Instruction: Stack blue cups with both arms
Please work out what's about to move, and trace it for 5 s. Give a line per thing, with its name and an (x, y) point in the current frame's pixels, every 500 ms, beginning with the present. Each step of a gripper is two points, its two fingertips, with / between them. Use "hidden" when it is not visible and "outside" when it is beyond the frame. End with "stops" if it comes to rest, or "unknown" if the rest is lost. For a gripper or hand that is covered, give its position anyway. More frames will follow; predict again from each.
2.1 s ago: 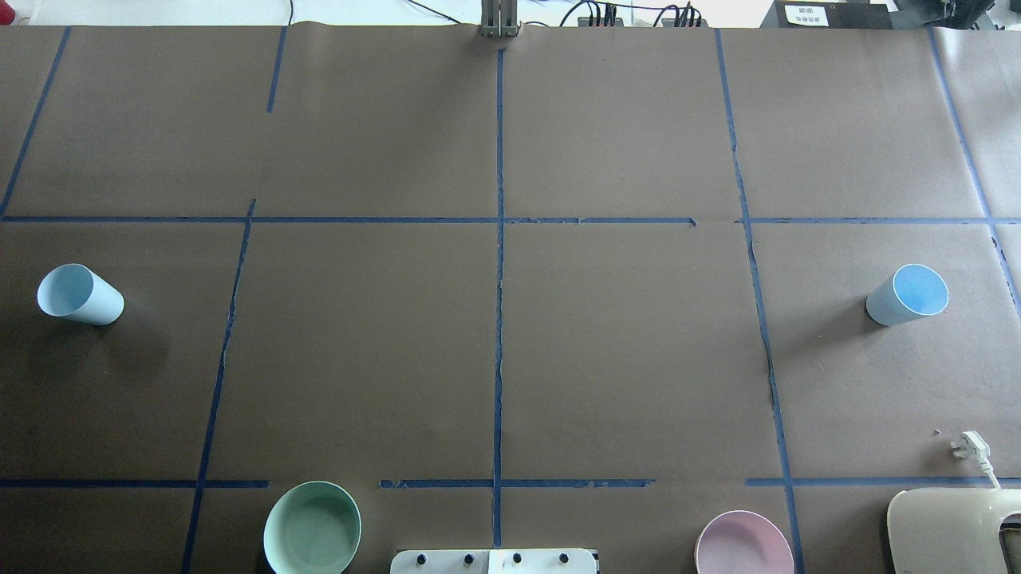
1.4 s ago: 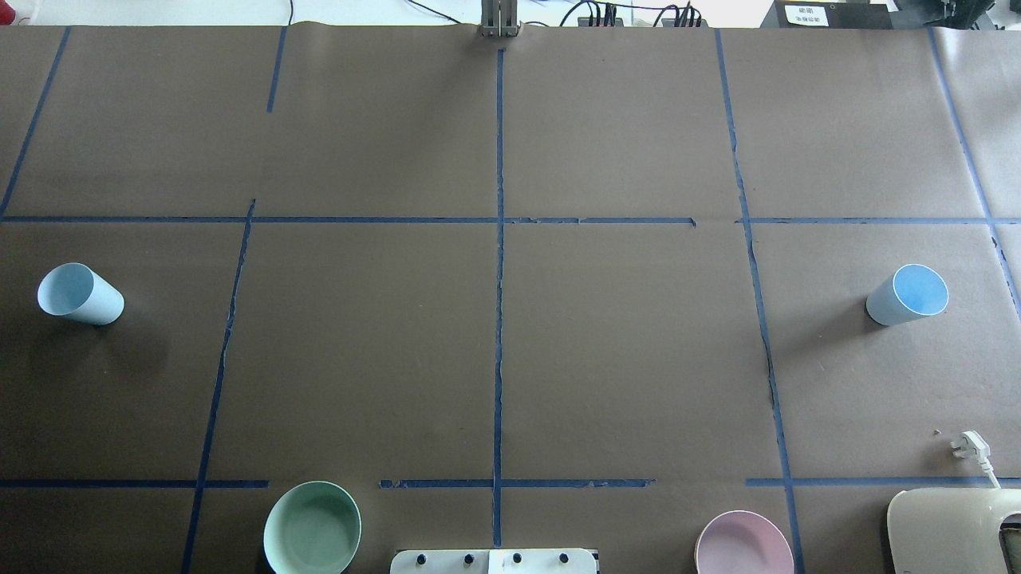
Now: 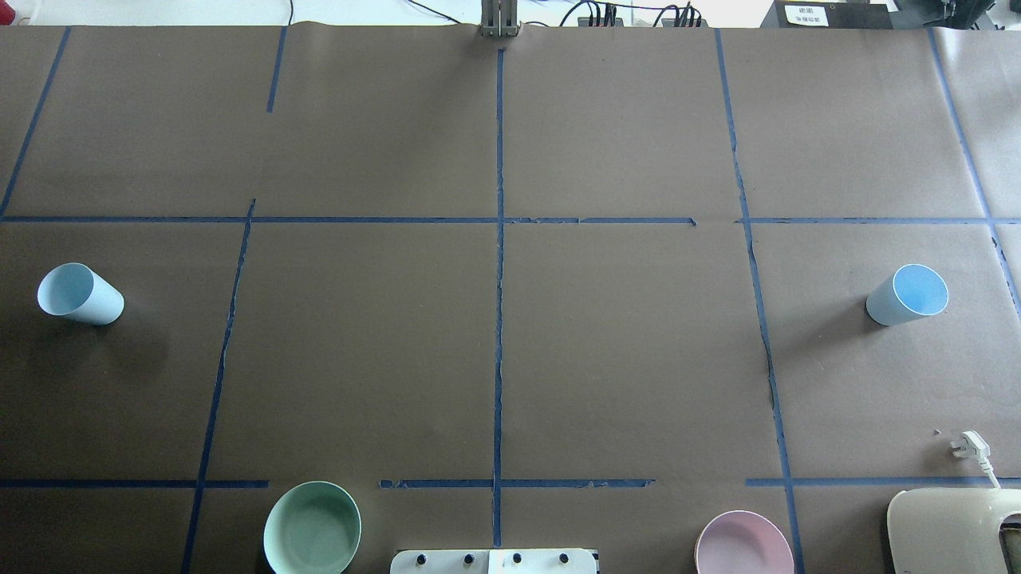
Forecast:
light blue cup: (80, 295) (80, 295) (80, 295) (80, 295) (80, 295) (84, 292) (106, 279) (171, 252) (322, 286) (472, 320) (498, 324)
robot's left gripper: outside outside outside/(40, 261) (19, 290)/(75, 283) (27, 304)/(83, 298) (54, 304)/(80, 300) (81, 289)/(82, 289) (199, 256)/(201, 255) (391, 312)/(393, 312) (463, 333)/(465, 332) (477, 328)/(479, 328)

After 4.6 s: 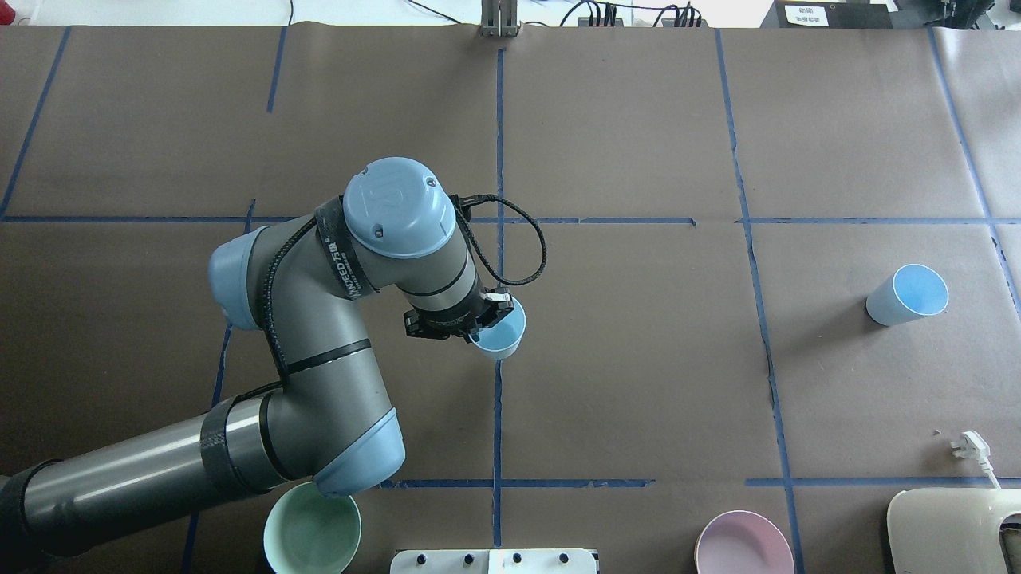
robot's left gripper: (469, 334)/(471, 334) (476, 327)/(478, 327) (472, 327)/(483, 324) (447, 319)/(506, 305) (393, 302)/(461, 292) (308, 279)/(381, 273) (198, 248)/(273, 246) (97, 234)/(174, 240) (75, 235)/(152, 241) stops
robot's right gripper: outside outside outside outside outside outside (969, 233)/outside (933, 255)/(989, 257) (920, 275)/(974, 276) (905, 297)/(956, 296) (912, 303)/(930, 303)

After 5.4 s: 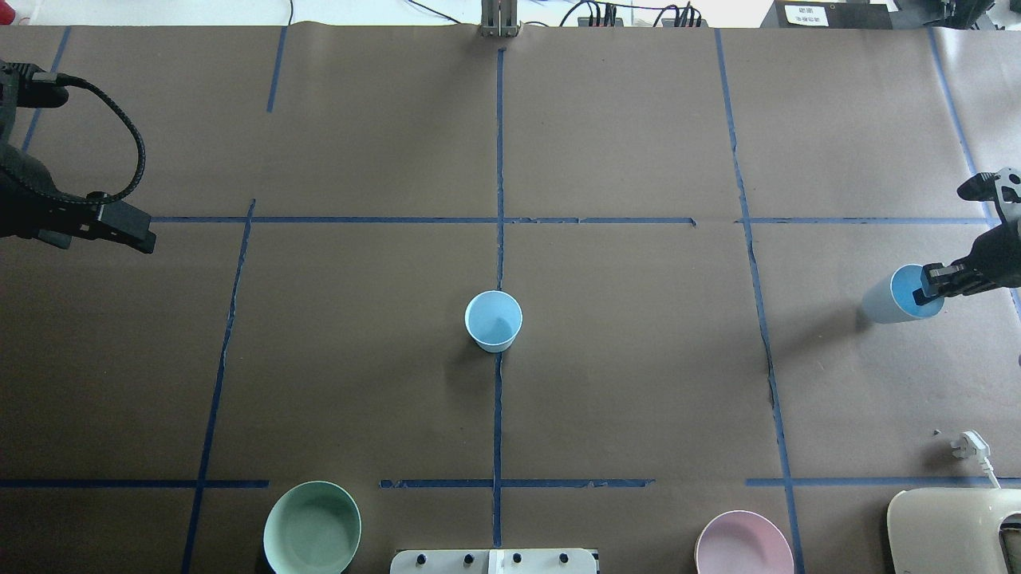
blue cup: (903, 293) (869, 253) (736, 227) (594, 241) (510, 291) (490, 309) (493, 317) stops
robot's left gripper: (74, 240)/(150, 244) (69, 243)/(146, 247) (44, 255)/(120, 264) outside/(50, 247) outside outside outside outside outside outside outside
robot's right gripper: (915, 298)/(917, 298) (862, 238)/(864, 238) (699, 212)/(701, 212) (567, 271)/(569, 272) (524, 301)/(526, 302) (513, 310)/(516, 310) (499, 309)/(531, 313) (487, 288)/(556, 298) (594, 223)/(665, 231) (825, 171)/(894, 166) outside

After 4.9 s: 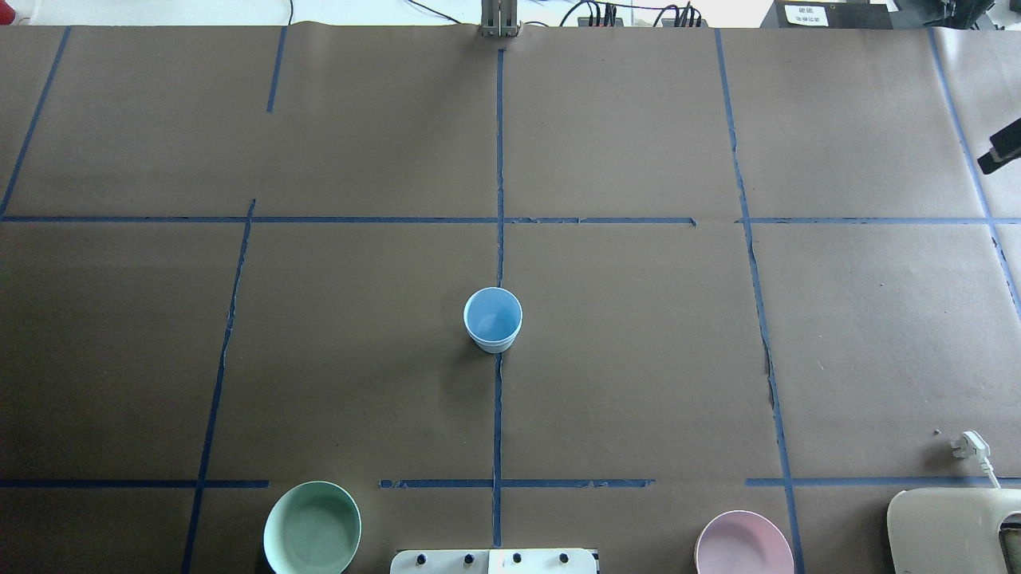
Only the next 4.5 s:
robot's right gripper: (981, 168)/outside outside outside outside outside outside stops

